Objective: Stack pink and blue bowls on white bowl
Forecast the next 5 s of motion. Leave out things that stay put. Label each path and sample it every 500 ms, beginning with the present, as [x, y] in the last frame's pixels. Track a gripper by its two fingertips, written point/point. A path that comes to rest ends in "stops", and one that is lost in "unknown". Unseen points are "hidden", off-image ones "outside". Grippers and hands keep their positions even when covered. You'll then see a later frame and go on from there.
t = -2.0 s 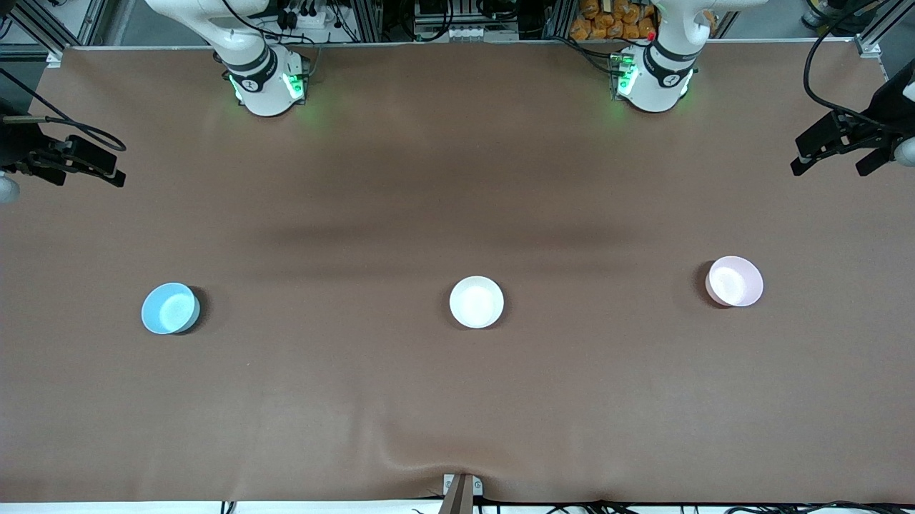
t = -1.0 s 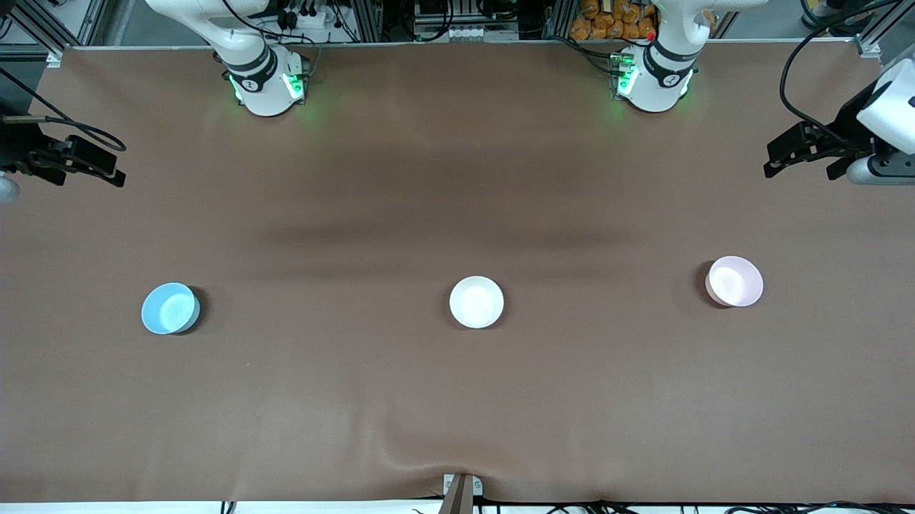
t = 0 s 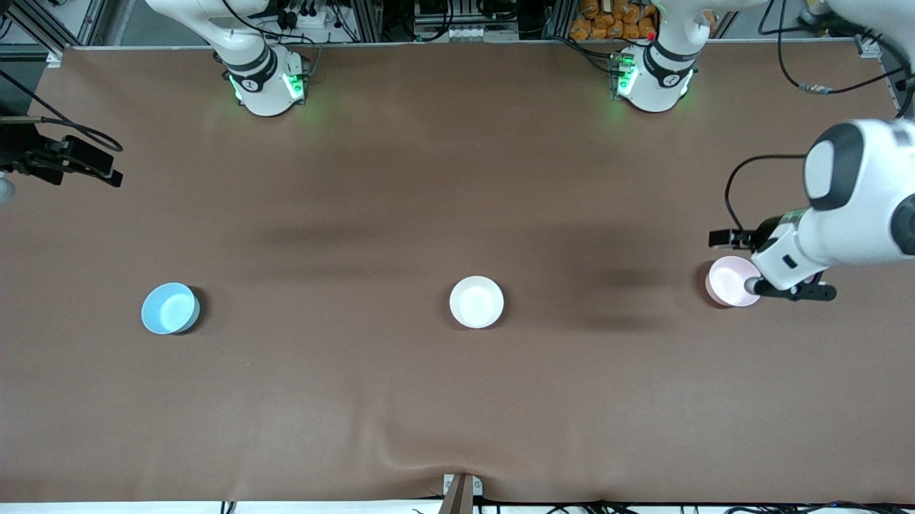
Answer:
pink bowl: [735, 281] [735, 281] [735, 281] [735, 281] [738, 280] [725, 282] [628, 271] [525, 255] [494, 271] [476, 286] [477, 298]
robot's left gripper: [713, 242]/[759, 245] [729, 259]/[771, 269] [750, 272]/[788, 286] [758, 282]/[790, 294] [763, 290]/[772, 294] [754, 291]/[755, 291] [686, 288]/[687, 289] [544, 253]/[545, 253] [499, 267]/[500, 267] [503, 290]/[504, 290] [501, 296]/[502, 296]
robot's right gripper: [64, 180]/[119, 181] [62, 180]/[116, 181] [62, 180]/[116, 181] [63, 179]/[117, 181] [64, 179]/[119, 181] [64, 179]/[119, 181] [63, 179]/[117, 181] [62, 183]/[116, 186] [61, 183]/[114, 186] [86, 192]/[136, 196] [113, 245]/[154, 254]

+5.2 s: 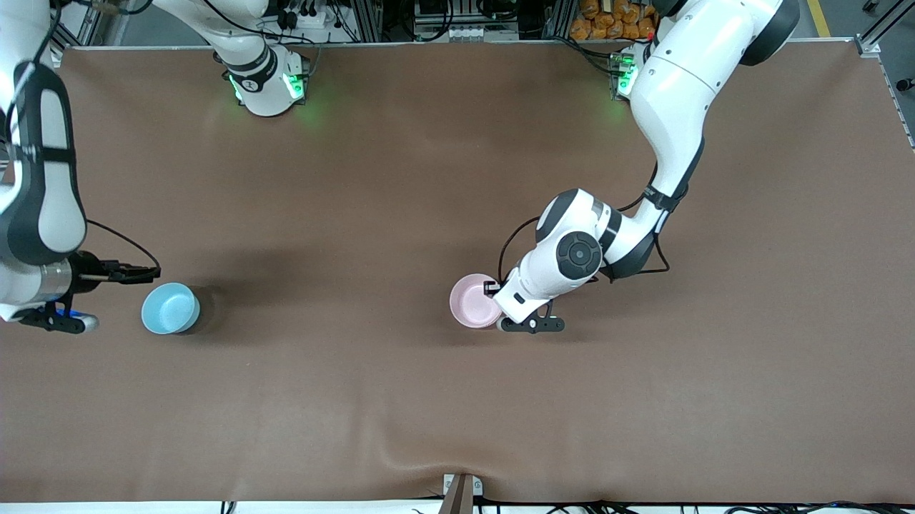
blue bowl: [170, 308] [170, 308] [173, 302] [176, 295] [185, 291] [244, 292] [341, 295] [422, 296] [463, 295] [474, 295] [476, 296]
robot's left gripper: [496, 296]/[505, 297] [492, 301]/[528, 301] [567, 301]/[612, 301] [650, 295]/[698, 299] [711, 216]/[768, 221] [731, 174]/[793, 179] [770, 146]/[833, 148] [791, 154]/[852, 158] stops
robot's right gripper: [117, 266]/[156, 272] [126, 283]/[162, 287] [134, 298]/[168, 300] [154, 295]/[167, 296] [160, 292]/[161, 292] [224, 300]/[225, 300] [327, 294]/[329, 294] [402, 290]/[404, 291] [454, 285]/[455, 286] stops

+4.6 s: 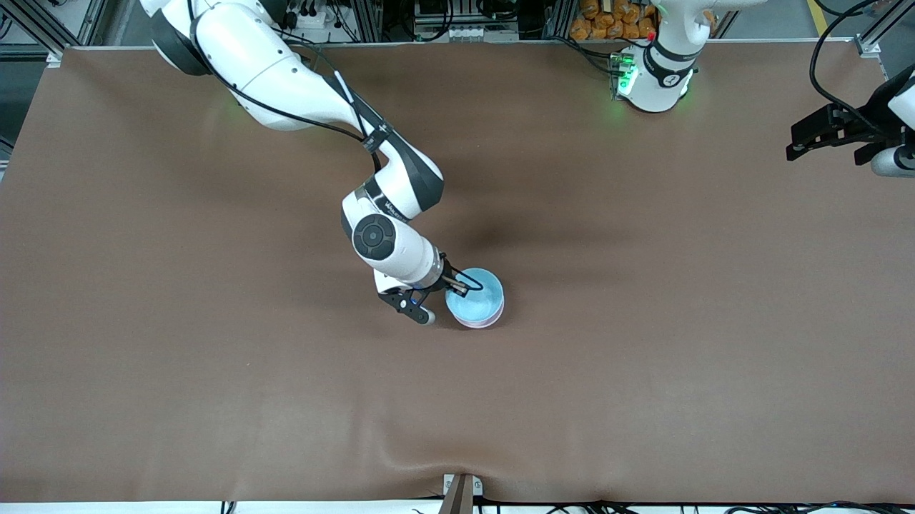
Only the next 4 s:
robot's right gripper: [456, 287]/[457, 288] [459, 287]/[460, 288] [457, 287]/[461, 289] [445, 285]/[472, 300] [382, 302]/[417, 321] [281, 300]/[322, 311] [161, 257]/[208, 262] [86, 185]/[142, 184] [66, 173]/[123, 172]

